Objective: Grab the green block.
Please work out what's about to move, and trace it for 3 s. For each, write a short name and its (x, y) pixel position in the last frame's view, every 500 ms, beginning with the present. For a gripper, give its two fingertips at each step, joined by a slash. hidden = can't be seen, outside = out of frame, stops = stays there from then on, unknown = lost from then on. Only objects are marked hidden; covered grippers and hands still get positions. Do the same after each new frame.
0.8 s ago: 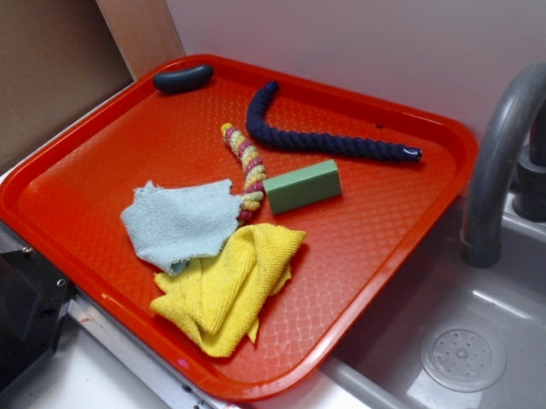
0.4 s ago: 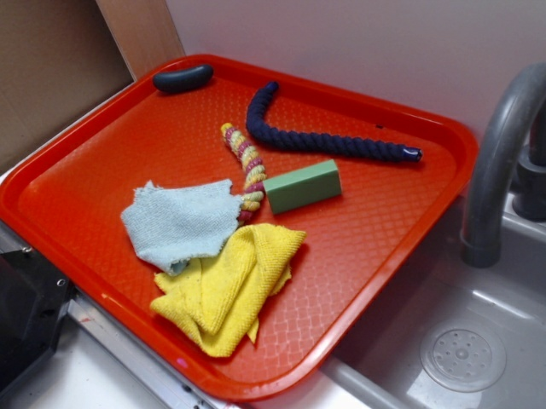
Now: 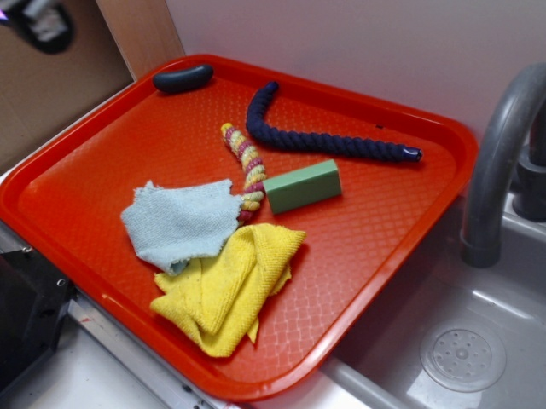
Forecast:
robot's right gripper: (34, 11)/(70, 28) (213, 62)/(241, 86) (293, 106)/(318, 138) (302, 136)/(325, 174) (308, 167)/(331, 210) (315, 187)/(332, 221) (291, 144)/(304, 166)

